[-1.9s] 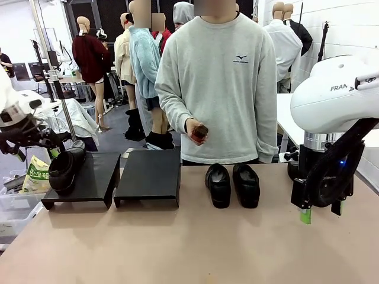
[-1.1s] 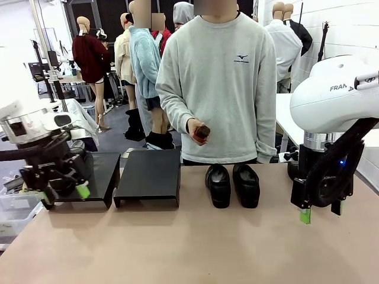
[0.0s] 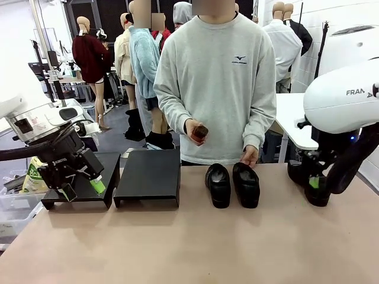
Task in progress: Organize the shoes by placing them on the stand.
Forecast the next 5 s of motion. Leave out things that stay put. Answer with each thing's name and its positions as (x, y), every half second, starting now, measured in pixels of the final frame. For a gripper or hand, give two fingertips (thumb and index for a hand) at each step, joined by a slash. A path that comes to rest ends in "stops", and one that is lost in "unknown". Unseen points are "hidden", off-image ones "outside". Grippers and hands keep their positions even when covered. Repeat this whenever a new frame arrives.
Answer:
black leather loafer: (246, 185) (246, 185) (246, 184) (245, 176) (239, 151) (233, 125) (228, 104) (226, 102) (225, 102) (227, 105) (229, 108)
red-brown shoe brush: (200, 134) (199, 132) (198, 132) (198, 133) (199, 133) (199, 134) (200, 134) (200, 134) (200, 128) (211, 114) (221, 99)
hand on the left: (192, 135)/(207, 137) (191, 134)/(205, 137) (191, 134)/(205, 136) (190, 134)/(204, 137) (191, 135)/(205, 137) (191, 135)/(206, 138) (192, 136)/(207, 139) (192, 136)/(207, 138) (192, 130)/(208, 133) (203, 114)/(218, 115) (215, 99)/(229, 97)
hand on the right: (243, 159)/(244, 165) (240, 163)/(246, 167) (240, 161)/(247, 167) (239, 152)/(245, 160) (239, 133)/(235, 142) (240, 114)/(224, 124) (240, 98)/(215, 109) (240, 98)/(213, 107) (239, 98)/(217, 108) (240, 100)/(216, 110) (241, 102)/(216, 113)
robot's right gripper: (346, 176)/(314, 186) (337, 173)/(314, 176) (322, 161)/(302, 159) (311, 158)/(290, 155) (311, 157)/(290, 154) (311, 157)/(290, 154) (311, 159)/(290, 156) (313, 168)/(290, 167) (311, 181)/(287, 180) (311, 184)/(289, 183) (310, 188)/(300, 188)

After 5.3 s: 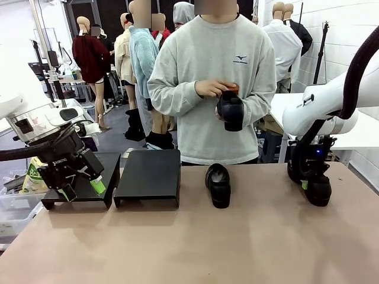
black dress shoe: (310, 182) (311, 176) (314, 168) (313, 170) (300, 181) (284, 199) (276, 209) (258, 221) (227, 228) (217, 226) (212, 228)
black leather loafer: (230, 110) (227, 113) (226, 112) (225, 105) (222, 101) (220, 98) (218, 98) hidden hidden (221, 98) (221, 100)
red-brown shoe brush: (227, 91) (224, 86) (222, 90) (219, 84) (216, 82) (210, 76) (196, 81) hidden (201, 86) (210, 85) (207, 86)
hand on the left: (221, 90)/(235, 86) (218, 85)/(233, 81) (216, 88)/(232, 85) (213, 82)/(225, 77) (210, 82)/(221, 79) (202, 77)/(213, 73) (188, 78)/(197, 79) (192, 88)/(201, 89) (194, 85)/(202, 86) (203, 82)/(211, 83) (200, 82)/(210, 80)
hand on the right: (242, 104)/(216, 114) (239, 105)/(216, 115) (239, 105)/(216, 114) (237, 102)/(213, 111) (235, 99)/(211, 107) (232, 97)/(208, 105) (230, 97)/(206, 104) outside outside outside outside
robot's right gripper: (307, 189)/(305, 189) (308, 182)/(307, 183) (311, 170)/(310, 170) (310, 173)/(308, 173) (295, 182)/(293, 182) (278, 201)/(277, 201) (272, 212)/(270, 212) (247, 227)/(245, 227) (218, 239)/(216, 239) (205, 234)/(203, 234) (202, 237)/(201, 238)

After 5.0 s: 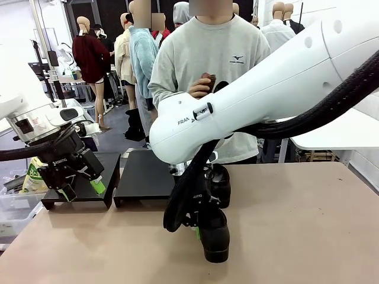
black dress shoe: (212, 228) (206, 242) stops
black leather loafer: (221, 100) (219, 99) (219, 100) (219, 102) (220, 103) (220, 105) (221, 106) (221, 106) (221, 108) (219, 104) (223, 108)
red-brown shoe brush: (207, 86) (200, 86) (214, 91) hidden hidden hidden hidden hidden (226, 79) (229, 88) (229, 80)
hand on the left: (200, 82)/(210, 80) (193, 82)/(200, 88) (208, 86)/(218, 86) (211, 81)/(221, 82) (213, 76)/(224, 78) (216, 70)/(227, 74) (218, 71)/(228, 74) (220, 73)/(230, 74) (222, 72)/(233, 74) (223, 79)/(234, 82) (226, 76)/(235, 79)
robot's left gripper: (101, 193)/(74, 198) (101, 193)/(74, 198) (101, 193)/(74, 198) (101, 193)/(74, 198) (101, 193)/(74, 198) (101, 192)/(74, 198) (107, 200)/(80, 204) (161, 212)/(126, 219) (184, 214)/(150, 220) (187, 217)/(152, 223) (199, 238)/(164, 245)
robot's right gripper: (202, 237)/(201, 238) (203, 236)/(192, 238) (210, 230)/(183, 235) (211, 228)/(178, 232) (213, 224)/(180, 228) (267, 200)/(231, 208) (336, 210)/(302, 218) stops

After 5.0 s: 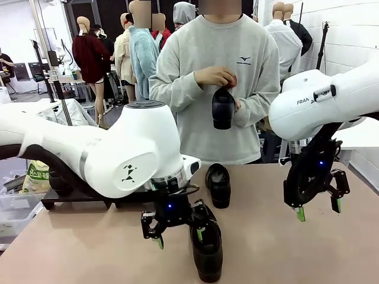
black dress shoe: (206, 242) (206, 242) (206, 242) (207, 243) (209, 244) (204, 246) (154, 195) (118, 173) (108, 168) (99, 163) (92, 160)
black leather loafer: (223, 108) (226, 108) (224, 103) (224, 100) stops
red-brown shoe brush: (229, 80) (218, 72) (216, 79) (211, 100) (204, 110) (205, 60) (208, 125) (200, 49) (207, 77) (214, 105) (222, 128)
hand on the left: (226, 76)/(235, 79) (213, 68)/(223, 71) (208, 73)/(218, 76) (204, 93)/(211, 98) (199, 103)/(203, 111) (200, 52)/(203, 59) (205, 116)/(207, 124) (195, 40)/(197, 45) (201, 71)/(208, 76) (207, 102)/(219, 108) (215, 128)/(231, 133)
robot's left gripper: (199, 238)/(164, 245) (207, 241)/(174, 248) (208, 248)/(177, 255) (205, 249)/(189, 253) (202, 253)/(201, 253) (193, 253)/(191, 253) (140, 210)/(139, 210) (104, 183)/(102, 183) (105, 181)/(104, 181) (82, 158)/(81, 159) (77, 169)/(76, 170)

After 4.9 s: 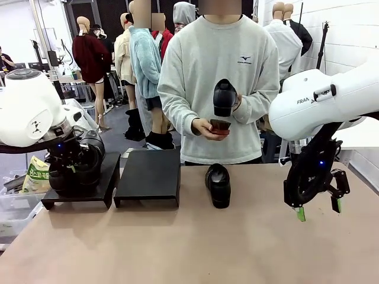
black dress shoe: (91, 160) (93, 163) (93, 166) (93, 168) stops
black leather loafer: (225, 98) (223, 99) (222, 99) (223, 104) (224, 105) (224, 105) (225, 103) (227, 108) (231, 112) (232, 115) (235, 123)
red-brown shoe brush: (219, 127) (221, 126) (204, 121) (230, 132) (230, 133) (230, 134) (207, 127) (197, 133) (196, 136) stops
hand on the left: (211, 127)/(228, 133) (216, 129)/(229, 133) (199, 125)/(211, 128) (223, 133)/(233, 140) (223, 134)/(231, 141) (222, 135)/(230, 142) (199, 128)/(211, 136) (189, 133)/(203, 140) (188, 135)/(201, 143) (187, 134)/(198, 144) (186, 133)/(196, 145)
hand on the right: (239, 96)/(216, 105) (238, 96)/(215, 105) (237, 97)/(215, 104) (238, 99)/(215, 108) (238, 99)/(216, 108) (239, 99)/(216, 109) (239, 99)/(217, 108) (241, 101)/(218, 112) (243, 103)/(220, 115) (244, 105)/(220, 117) (243, 110)/(221, 122)
robot's left gripper: (77, 169)/(76, 169) (80, 173)/(79, 173) (78, 177)/(77, 177) (79, 177)/(76, 177) (84, 172)/(68, 175) (89, 157)/(60, 161) stops

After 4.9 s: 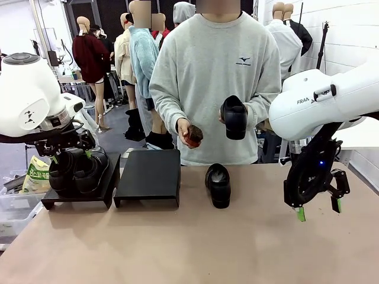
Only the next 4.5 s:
black leather loafer: (234, 117) (242, 149) (245, 173) (245, 178) (246, 183) stops
red-brown shoe brush: (193, 136) (195, 135) (198, 135) (201, 134) (204, 133) (205, 133) (202, 136) (197, 149) (197, 149) hidden
hand on the left: (186, 134)/(195, 146) (187, 133)/(197, 145) (191, 133)/(200, 145) (194, 132)/(203, 144) (198, 131)/(206, 143) (198, 130)/(207, 142) (195, 134)/(203, 146) (191, 145)/(196, 157) (192, 146)/(196, 156) (180, 154)/(180, 162)
hand on the right: (245, 106)/(220, 119) (233, 126)/(226, 137) (238, 152)/(250, 159) (239, 157)/(250, 164) (240, 163)/(250, 169) (242, 160)/(249, 166) (256, 162)/(260, 169) outside outside outside
robot's left gripper: (88, 156)/(59, 160) (88, 156)/(59, 160) (88, 156)/(59, 160) (96, 151)/(65, 157) (104, 218)/(71, 219) (140, 227)/(110, 225) stops
robot's right gripper: (336, 212)/(303, 220) (336, 212)/(303, 220) (336, 212)/(303, 220) (336, 212)/(303, 220) (336, 212)/(303, 219) (336, 212)/(303, 220) (328, 206)/(296, 214) (270, 170)/(246, 179) (232, 167)/(210, 171) (227, 166)/(204, 169)

